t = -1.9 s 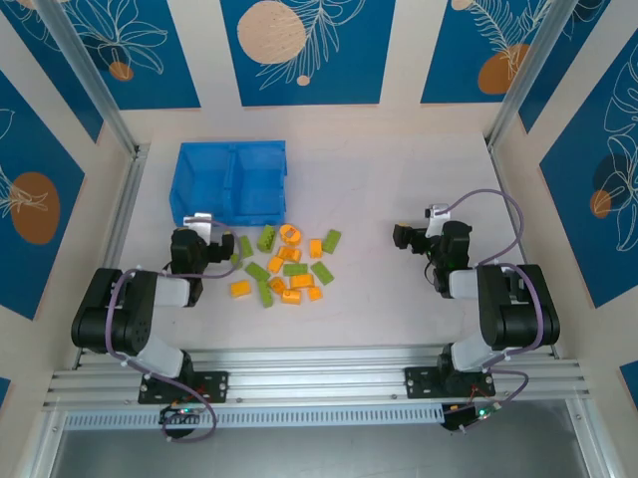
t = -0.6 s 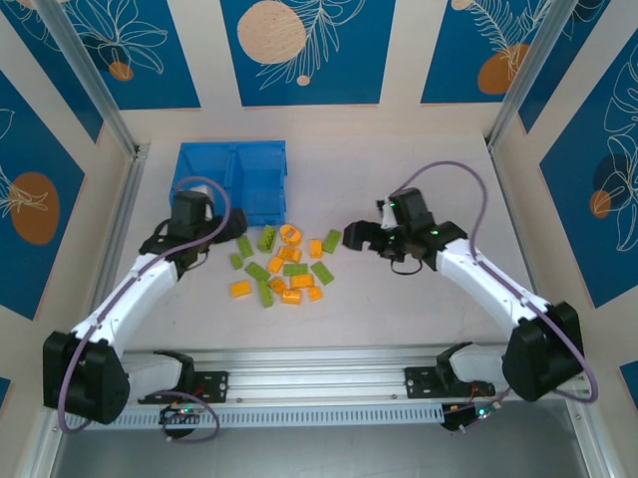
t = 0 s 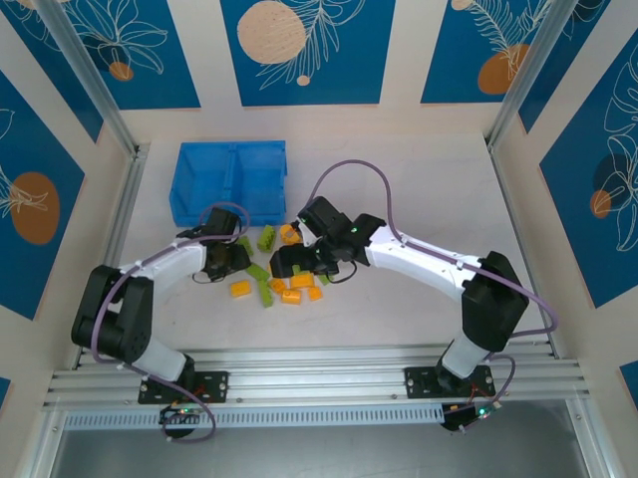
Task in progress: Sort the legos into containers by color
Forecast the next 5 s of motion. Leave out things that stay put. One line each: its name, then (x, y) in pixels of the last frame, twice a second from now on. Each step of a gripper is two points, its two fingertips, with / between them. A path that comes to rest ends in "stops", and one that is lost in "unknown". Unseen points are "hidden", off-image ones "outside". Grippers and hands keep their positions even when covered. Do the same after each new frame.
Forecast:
small square green brick: hidden hidden (229, 259) hidden hidden hidden (271, 190) (273, 191) hidden hidden hidden
robot's left gripper: (224, 271)/(242, 263) (228, 265)/(233, 263) (217, 245)/(234, 240) (226, 255)/(233, 254) (233, 182)/(240, 180) (256, 180)/(266, 179) (250, 179)/(262, 178) (256, 235)/(274, 238) (263, 239)/(270, 240) (256, 202)/(263, 203) (255, 187)/(262, 188)
robot's right gripper: (277, 272)/(309, 269) (275, 270)/(307, 267) (276, 264)/(308, 261) (278, 266)/(310, 264) (280, 261)/(313, 258) (289, 262)/(322, 260) (292, 260)/(325, 258) (296, 255)/(330, 253) (301, 254)/(335, 252) (302, 253)/(336, 251) (310, 254)/(343, 254)

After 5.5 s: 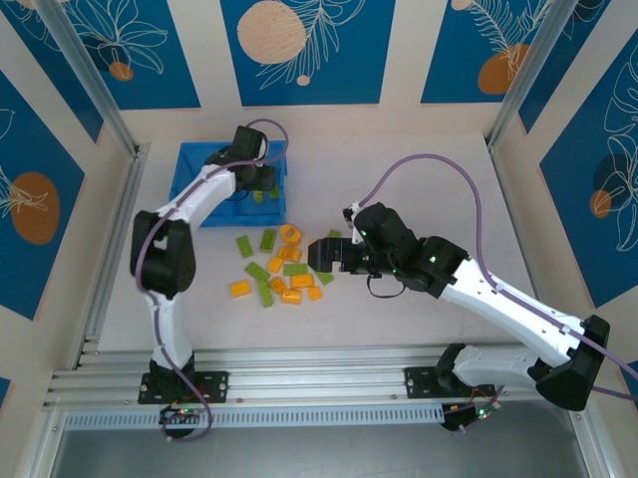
robot's left gripper: (255, 180)/(269, 180) (228, 249)/(247, 248) (228, 302)/(253, 297) (225, 300)/(250, 296) (224, 299)/(252, 294) (226, 297)/(248, 293) (229, 284)/(251, 280) (233, 275)/(257, 271) (228, 282)/(253, 281) (229, 284)/(251, 284) (238, 268)/(263, 265)
robot's right gripper: (312, 255)/(345, 254) (305, 259)/(339, 258) (301, 258)/(335, 256) (302, 257)/(335, 256) (298, 264)/(330, 261) stops

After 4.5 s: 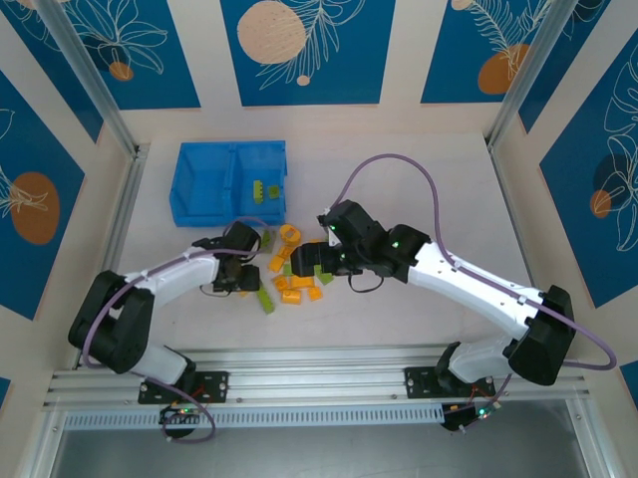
orange studded brick: (289, 254) (289, 254) (289, 254) (289, 254) hidden hidden hidden (191, 248) (193, 248) (193, 248) hidden
robot's left gripper: (229, 284)/(251, 284) (239, 267)/(264, 264) (281, 246)/(305, 248) (280, 245)/(303, 251) (273, 249)/(292, 255) (272, 248)/(289, 253) (231, 201)/(246, 200) (185, 213)/(208, 206) (188, 256)/(209, 247) (188, 246)/(198, 242) (198, 185)/(211, 180)
robot's right gripper: (296, 265)/(330, 262) (294, 265)/(327, 262) (303, 258)/(337, 257) (308, 260)/(342, 258) (308, 260)/(342, 259) (308, 260)/(342, 259) (308, 259)/(342, 259) (310, 260)/(344, 259) (308, 260)/(342, 259) (304, 258)/(336, 257) (300, 256)/(332, 255)

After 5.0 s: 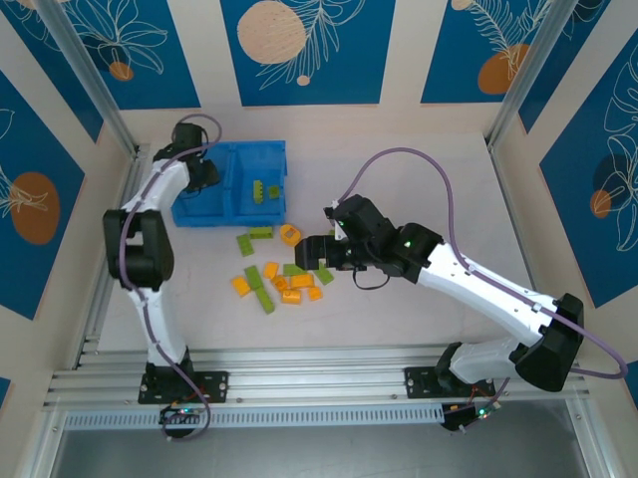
orange rectangular brick: (240, 286) (240, 286) (240, 286) (240, 286) (240, 286) (240, 286) (240, 286) (240, 286) (240, 286) (233, 279) (225, 272)
green rectangular brick: (331, 241) hidden (331, 241) (331, 241) hidden hidden (262, 207) stops
robot's left gripper: (198, 184)/(210, 179) (191, 177)/(210, 170) (246, 237)/(274, 252) (238, 248)/(268, 270) (194, 232)/(234, 248) (177, 232)/(221, 243) (177, 233)/(220, 244) (201, 257)/(240, 249) (223, 284)/(248, 274) (227, 292)/(242, 286) (220, 274)/(230, 269)
robot's right gripper: (300, 256)/(332, 255) (299, 251)/(332, 249) (322, 224)/(352, 232) (327, 234)/(337, 237) (287, 194)/(296, 193) (245, 174)/(252, 171) (240, 189)/(254, 182) (263, 169)/(286, 159) (304, 234)/(326, 227) (307, 229)/(330, 225) (300, 232)/(322, 229)

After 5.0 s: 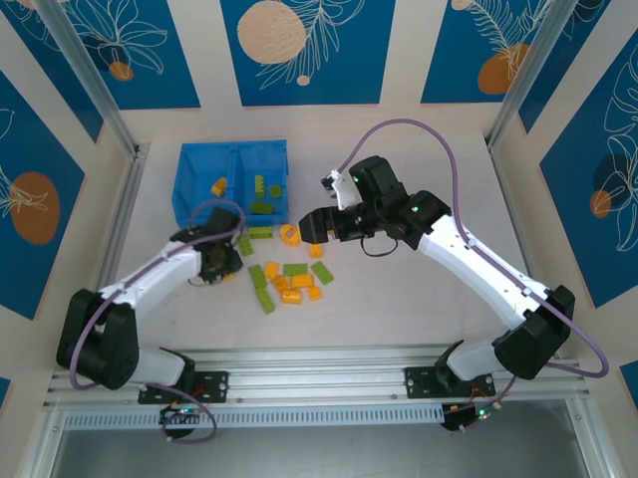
orange rectangular brick: (225, 272) hidden (203, 204) stops
orange rectangular brick: (316, 248) (316, 248) (316, 248) (316, 248) (316, 248) (317, 243) hidden hidden hidden (214, 209) hidden
robot's left gripper: (219, 272)/(230, 267) (188, 169)/(198, 163) (197, 188)/(213, 180) (224, 184)/(244, 183) (220, 244)/(244, 254) (197, 239)/(236, 251) (159, 242)/(203, 244) (159, 245)/(203, 247) (160, 245)/(204, 247) (208, 257)/(244, 249) (235, 250)/(257, 242)
robot's right gripper: (300, 233)/(322, 229) (303, 240)/(325, 237) (309, 238)/(332, 235) (312, 243)/(339, 241) (305, 247)/(321, 246) (303, 234)/(313, 233) (224, 193)/(233, 190) (208, 196)/(218, 188) (206, 200)/(218, 188) (286, 190)/(313, 178) (316, 248)/(344, 244)

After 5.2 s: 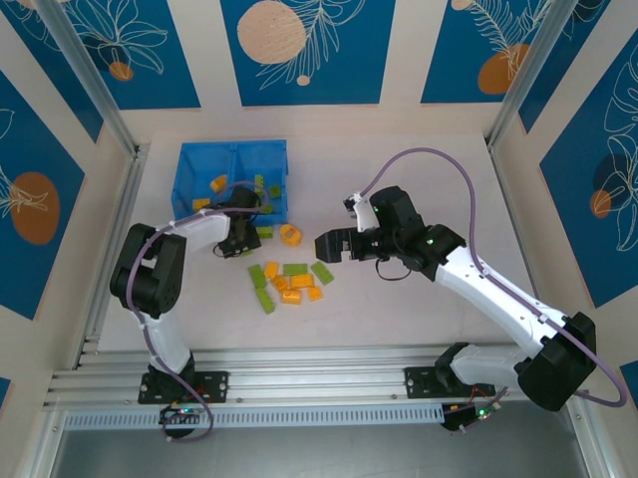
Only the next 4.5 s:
green rectangular brick: (245, 245) hidden hidden hidden hidden (251, 183) (251, 183) hidden (251, 183) (251, 183)
round orange brick: (290, 235) (290, 235) (290, 235) (290, 235) (290, 235) (290, 235) (290, 235) hidden (214, 181) (213, 188)
robot's left gripper: (234, 250)/(250, 245) (234, 240)/(244, 237) (256, 169)/(266, 168) (250, 175)/(270, 172) (266, 229)/(290, 218) (282, 242)/(306, 228) (283, 245)/(296, 239) (272, 224)/(285, 218) (205, 174)/(217, 167) (194, 194)/(212, 184)
robot's right gripper: (316, 248)/(344, 243) (310, 241)/(338, 238) (312, 238)/(341, 238) (322, 238)/(351, 238) (322, 237)/(352, 239) (338, 239)/(368, 242) (340, 243)/(369, 246) (337, 244)/(366, 247) (336, 248)/(365, 250) (339, 249)/(368, 251)

